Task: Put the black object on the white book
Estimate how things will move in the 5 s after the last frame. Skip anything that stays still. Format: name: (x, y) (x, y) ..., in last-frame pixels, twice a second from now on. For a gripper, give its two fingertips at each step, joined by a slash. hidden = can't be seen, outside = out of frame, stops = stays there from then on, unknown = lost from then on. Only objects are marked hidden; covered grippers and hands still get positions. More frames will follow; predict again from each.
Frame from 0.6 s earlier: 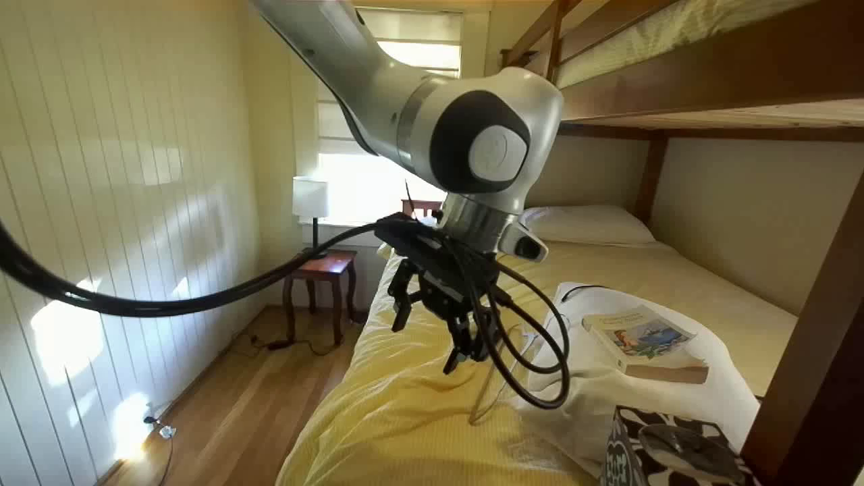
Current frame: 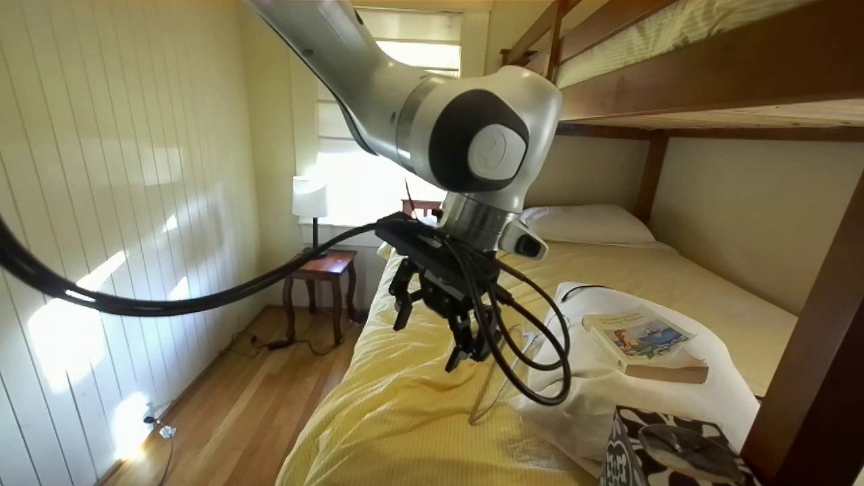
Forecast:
gripper: (452, 369)/(404, 332) (501, 327)/(448, 310) (539, 307)/(488, 301) (545, 308)/(494, 302) (545, 308)/(493, 302) (545, 308)/(494, 302) (545, 308)/(493, 302) (545, 307)/(494, 300) (566, 282)/(520, 280) (524, 285)/(487, 281) (521, 286)/(487, 280)

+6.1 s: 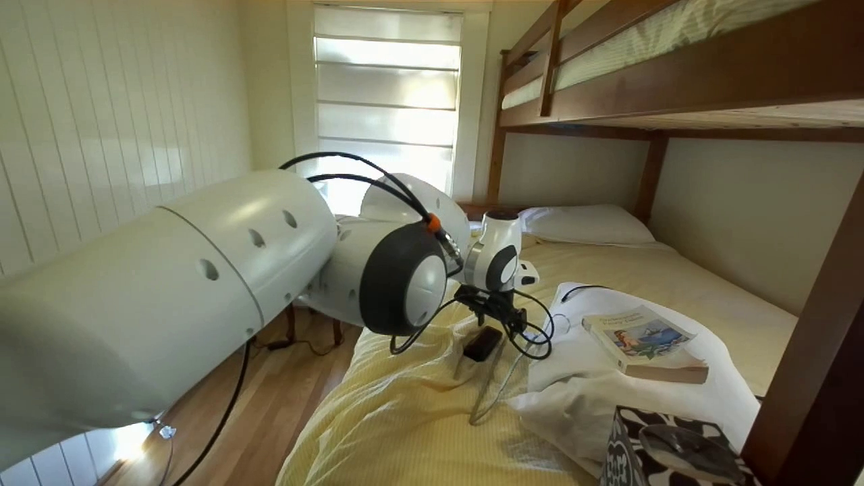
black rectangular object: (482, 343) (482, 343) (482, 343) (482, 343) (482, 343) (482, 342) (499, 309) (531, 285) (581, 288) (627, 292) (642, 309)
gripper: (512, 339)/(483, 325) (507, 350)/(478, 337) (502, 352)/(474, 339) (497, 352)/(469, 340) (493, 355)/(465, 345) (488, 355)/(469, 348) (497, 317)/(478, 312) (536, 293)/(516, 291) (581, 299)/(561, 293) (615, 300)/(600, 290) (619, 318)/(614, 305)

